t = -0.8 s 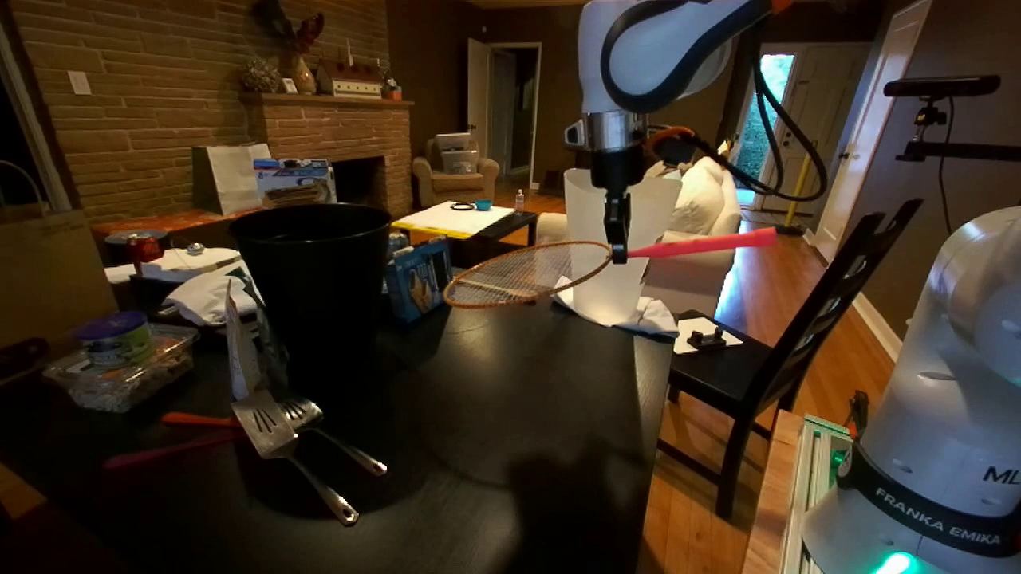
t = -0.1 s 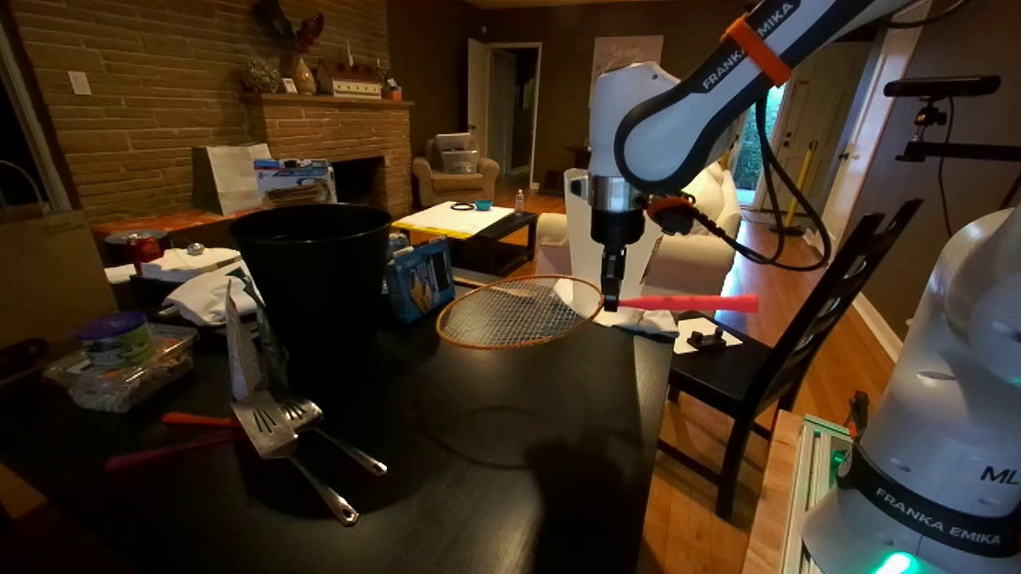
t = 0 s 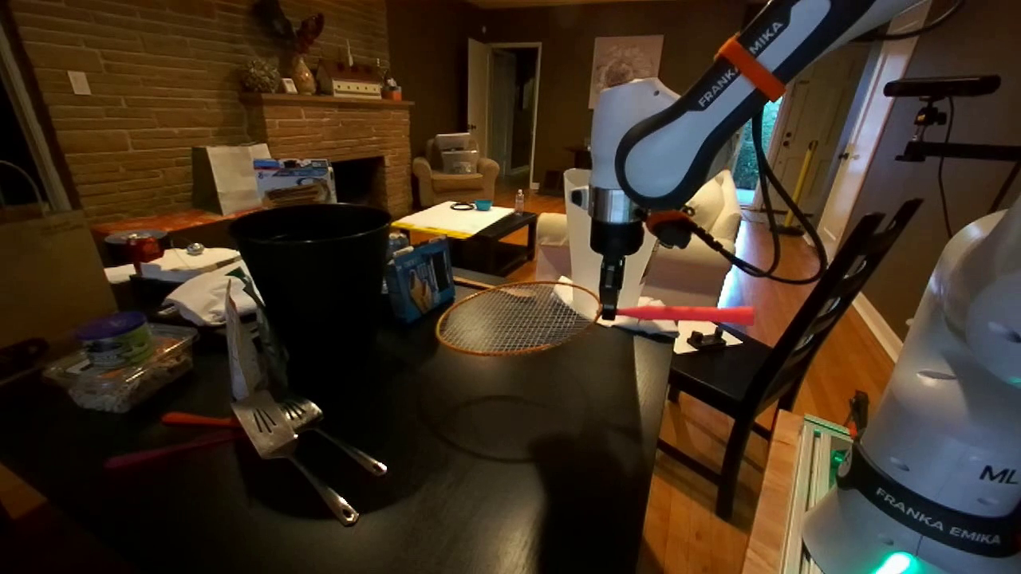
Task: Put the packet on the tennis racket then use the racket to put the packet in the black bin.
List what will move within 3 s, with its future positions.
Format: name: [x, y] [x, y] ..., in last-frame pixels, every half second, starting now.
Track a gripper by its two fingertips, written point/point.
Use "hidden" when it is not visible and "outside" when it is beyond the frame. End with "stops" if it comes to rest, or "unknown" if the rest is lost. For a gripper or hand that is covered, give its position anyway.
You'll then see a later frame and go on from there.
orange racket with pink handle: [570, 317] [562, 338] [559, 358] [555, 378] [555, 382] stops
gripper: [610, 313]/[609, 316] [601, 338]/[600, 342] [599, 365]/[598, 369] [596, 381]/[596, 385] [590, 372]/[586, 389] [579, 326]/[571, 353] [583, 264]/[570, 288]

